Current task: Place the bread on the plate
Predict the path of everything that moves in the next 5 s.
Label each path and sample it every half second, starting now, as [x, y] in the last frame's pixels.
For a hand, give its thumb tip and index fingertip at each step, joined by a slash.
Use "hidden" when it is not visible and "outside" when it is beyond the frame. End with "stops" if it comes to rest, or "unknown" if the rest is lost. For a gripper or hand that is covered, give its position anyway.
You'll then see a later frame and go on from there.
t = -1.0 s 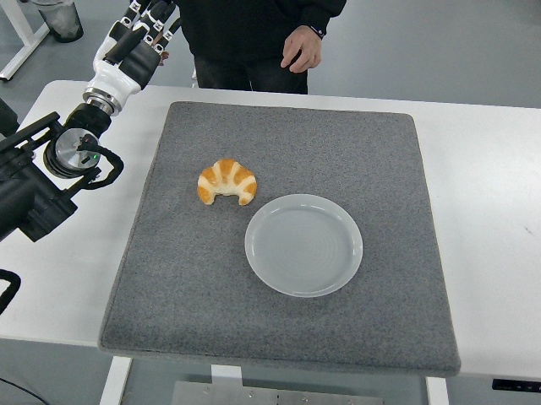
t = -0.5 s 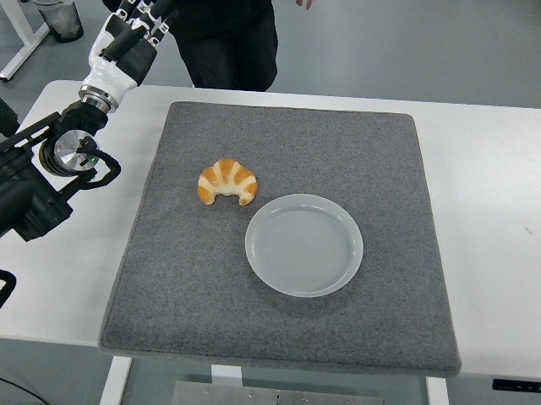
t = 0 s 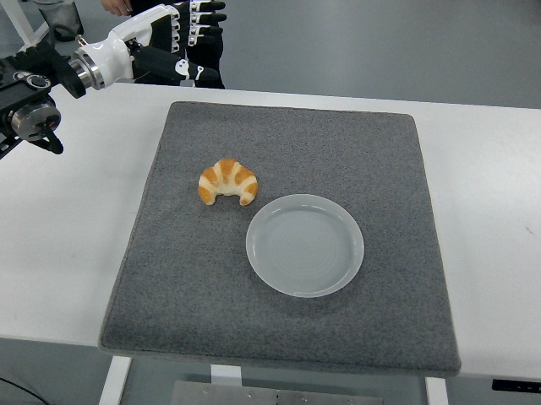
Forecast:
croissant: [227, 181] [227, 181] [227, 181] [227, 181] [227, 181] [226, 182] [226, 183] [228, 164] [243, 77] [309, 108] [317, 184]
white and black robot hand: [219, 76]/[226, 5] [198, 152]/[235, 92] [203, 175]/[239, 120] [219, 194]/[255, 143] [223, 205]/[257, 157] [226, 201]/[257, 164] [230, 191]/[251, 173] [232, 172]/[254, 154] [248, 87]/[275, 64] [313, 120]/[348, 98] [320, 193]/[355, 179]
human hand on the right: [105, 8]/[112, 13] [20, 8]/[30, 13] outside outside outside outside outside outside outside outside outside

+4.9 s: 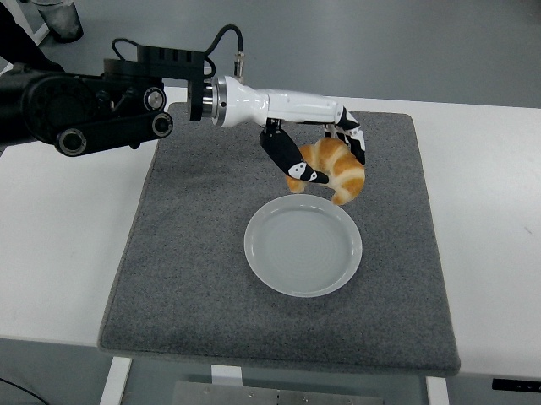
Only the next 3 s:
croissant: [325, 170] [293, 225] [293, 240] [295, 239] stops
white and black robot hand: [328, 180]/[364, 165] [295, 233]/[328, 222] [296, 249]/[326, 240] [293, 248]/[333, 230] [295, 243]/[347, 209] [307, 189]/[356, 124] [320, 117]/[346, 29]

